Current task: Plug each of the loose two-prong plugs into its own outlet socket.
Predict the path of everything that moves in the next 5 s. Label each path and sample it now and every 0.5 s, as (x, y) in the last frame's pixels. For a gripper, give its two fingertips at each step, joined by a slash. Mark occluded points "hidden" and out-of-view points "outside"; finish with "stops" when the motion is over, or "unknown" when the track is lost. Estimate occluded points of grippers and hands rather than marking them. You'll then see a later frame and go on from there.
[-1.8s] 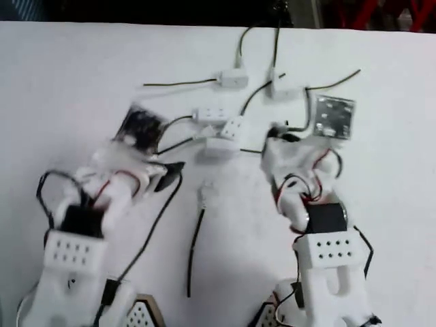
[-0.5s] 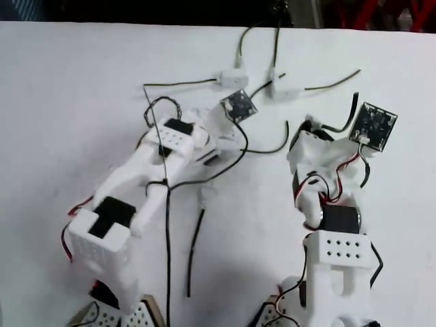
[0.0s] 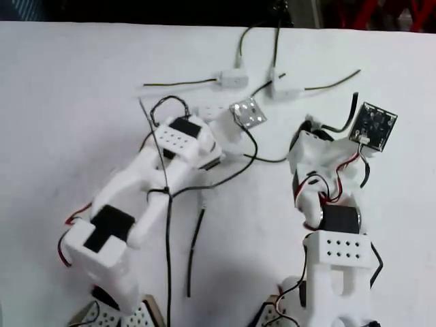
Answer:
white outlet socket with black cord: (226, 151) (226, 151) (229, 149) (232, 146) (231, 146) (230, 154) (249, 164) (240, 189) (236, 183) (236, 196) (236, 196)
white two-prong plug with black cord: (313, 124) (313, 124) (313, 124) (313, 124) (313, 124) (315, 124) (341, 127) (344, 127) (344, 127) (339, 126) (339, 126)
left gripper: (221, 159)/(214, 143) (225, 157)/(214, 143) (225, 168)/(211, 151) (225, 179)/(207, 159) (228, 170)/(211, 151) (228, 168)/(218, 154) (245, 180)/(233, 167) (241, 200)/(228, 184) (230, 192)/(215, 174) (217, 191)/(204, 175) (236, 201)/(220, 184)
right gripper: (307, 122)/(318, 129) (307, 122)/(318, 129) (307, 122)/(318, 129) (307, 122)/(318, 129) (307, 122)/(318, 129) (309, 122)/(320, 129) (334, 125)/(344, 133) (337, 125)/(347, 133) (337, 125)/(347, 133) (331, 123)/(342, 131) (331, 123)/(342, 131)

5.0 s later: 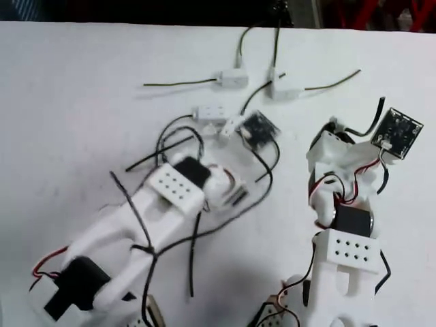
white outlet socket with black cord: (236, 196) (234, 184) (227, 172) stops
white two-prong plug with black cord: (339, 126) (339, 126) (339, 126) (339, 126) (336, 126) (330, 126) (321, 130) (272, 149) (241, 161) (228, 166) (222, 169)
left gripper: (236, 201)/(220, 184) (230, 196)/(215, 179) (222, 182)/(207, 167) (211, 172)/(196, 158) (210, 169)/(195, 156) (211, 168)/(196, 155) (213, 172)/(198, 158) (209, 171)/(194, 159) (205, 170)/(190, 158) (199, 167)/(183, 157) (182, 160)/(165, 152)
right gripper: (331, 123)/(342, 131) (331, 123)/(342, 131) (331, 123)/(342, 131) (331, 123)/(342, 131) (328, 123)/(339, 132) (323, 124)/(334, 132) (313, 128)/(325, 136) (266, 150)/(279, 153) (235, 164)/(248, 163) (223, 169)/(235, 166) (216, 172)/(228, 168)

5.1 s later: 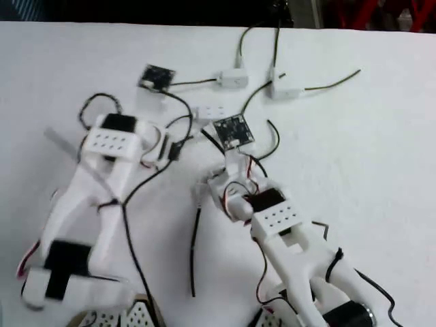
white outlet socket with black cord: (225, 174) (225, 174) (225, 174) (229, 175) (236, 174) (257, 159) (297, 127) (313, 121) stops
white two-prong plug with black cord: (221, 169) (219, 169) (217, 170) (217, 171) (222, 170) (243, 155) (286, 122) (301, 116) stops
left gripper: (178, 158)/(161, 151) (149, 189)/(131, 185) (147, 203)/(129, 199) (145, 206)/(127, 203) (143, 206)/(125, 204) stops
right gripper: (215, 172)/(228, 168) (214, 172)/(226, 168) (212, 174)/(224, 169) (212, 175)/(224, 169) (217, 174)/(229, 169) (238, 158)/(250, 154) (281, 123)/(294, 122) (285, 106)/(306, 106) (240, 119)/(263, 116) (217, 129)/(240, 128) (220, 127)/(240, 132)

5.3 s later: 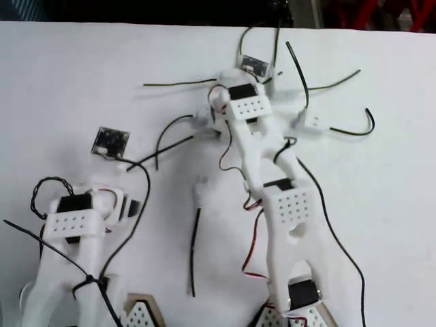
white outlet socket with black cord: hidden hidden (226, 133) (218, 161) hidden hidden hidden (223, 160) stops
white two-prong plug with black cord: (201, 192) (201, 192) (201, 192) (201, 192) (201, 192) (202, 192) (210, 190) (251, 208) (253, 208) (250, 205) (251, 209)
left gripper: (143, 208)/(125, 206) (143, 208)/(125, 206) (143, 208)/(125, 206) (141, 208)/(124, 205) (133, 205)/(116, 204) (126, 202)/(109, 203) stops
right gripper: (221, 125)/(240, 131) (221, 131)/(237, 126) (220, 141)/(233, 126) (215, 174)/(222, 154) (210, 184)/(220, 165) (205, 192)/(218, 174) (204, 192)/(214, 177) (243, 202)/(248, 191) (267, 208)/(268, 194) (258, 212)/(258, 194) (248, 220)/(248, 200)

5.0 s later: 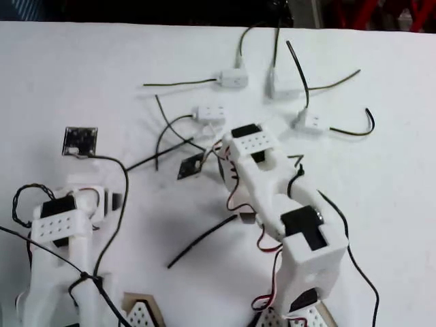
white two-prong plug with black cord: (251, 209) (249, 213) (255, 209) (258, 208) (257, 209) (252, 216) (251, 221) (249, 209) (239, 226) (237, 227) (233, 233)
right gripper: (248, 220)/(248, 200) (247, 216)/(249, 199) (260, 211)/(262, 197) (260, 212)/(263, 198) (259, 214)/(260, 199) (254, 210)/(256, 195) (255, 216)/(257, 202) (256, 218)/(259, 204) (243, 237)/(245, 219) (238, 235)/(241, 219) (233, 241)/(237, 225)

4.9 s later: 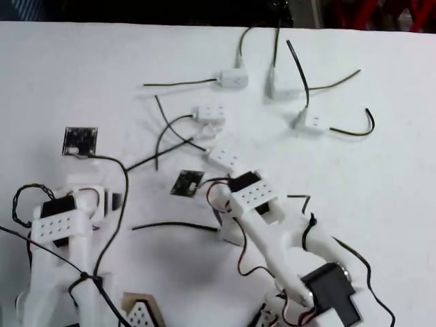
white two-prong plug with black cord: (233, 233) (231, 234) (227, 236) (226, 236) (226, 236) (226, 236) (226, 236) (227, 240) stops
right gripper: (234, 240)/(237, 225) (230, 241)/(234, 225) (225, 244)/(230, 228) (224, 247)/(229, 228) (223, 250)/(228, 229) (217, 253)/(223, 231) (217, 255)/(223, 233) (223, 251)/(229, 234) (225, 251)/(231, 235) stops

